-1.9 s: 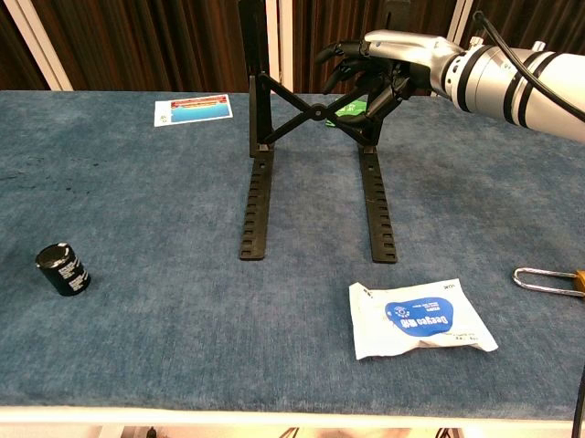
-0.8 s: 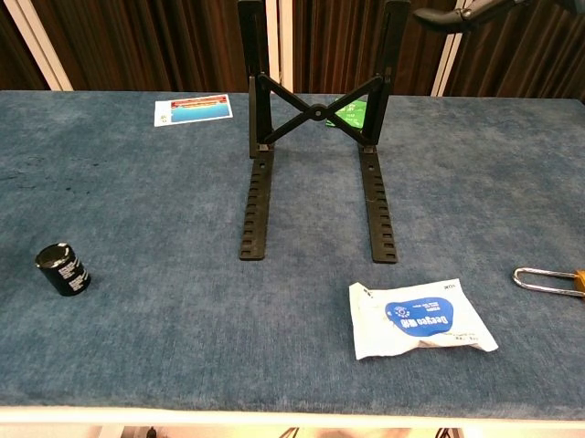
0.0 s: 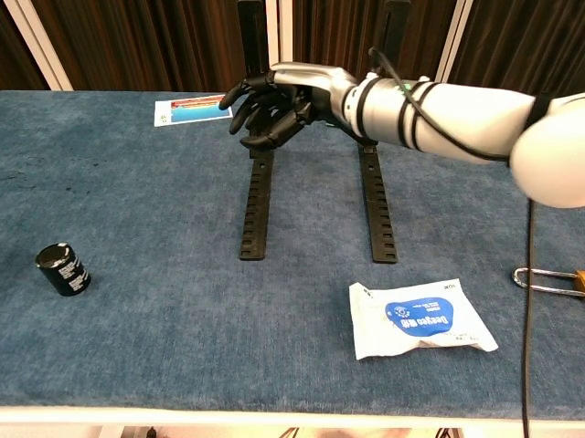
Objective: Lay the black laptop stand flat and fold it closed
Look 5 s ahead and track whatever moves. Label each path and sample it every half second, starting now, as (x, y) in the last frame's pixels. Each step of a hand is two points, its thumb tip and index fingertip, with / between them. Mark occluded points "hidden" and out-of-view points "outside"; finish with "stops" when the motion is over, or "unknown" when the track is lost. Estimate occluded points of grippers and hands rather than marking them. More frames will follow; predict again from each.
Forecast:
black laptop stand: (319, 133) (305, 130) (305, 130) (302, 127) (299, 125) (299, 124) (299, 124) (284, 149) (282, 181) (282, 181) (271, 203)
right robot hand: (241, 141)/(220, 107) (221, 126)/(217, 84) (210, 130)/(201, 78) (223, 95)/(227, 47) (230, 50)/(212, 20) outside (384, 49)/(375, 0) (352, 105)/(329, 34) (361, 125)/(326, 62) (326, 155)/(293, 106) (305, 190)/(265, 147)

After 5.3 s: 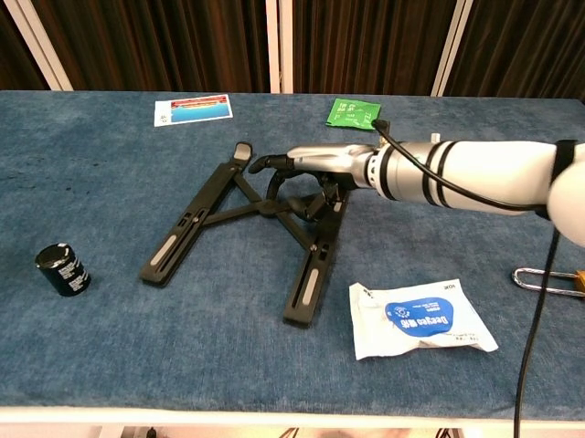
left robot hand: outside (37, 203)/(106, 111) (167, 198)/(231, 123) (190, 201)/(245, 129) (194, 203)/(245, 133) (209, 208)/(259, 143) (221, 206)/(268, 138) (179, 174)/(220, 89) (133, 154)/(170, 63) (110, 149)/(148, 55) (85, 140)/(122, 43)
right robot hand: (300, 214)/(250, 170) (337, 204)/(273, 130) (382, 232)/(352, 192) (369, 243)/(355, 213) (352, 251)/(343, 224) (327, 242)/(321, 214) (311, 234)/(296, 202) (317, 239)/(258, 187) (314, 249)/(225, 191) (303, 239)/(221, 189) (297, 218)/(228, 173)

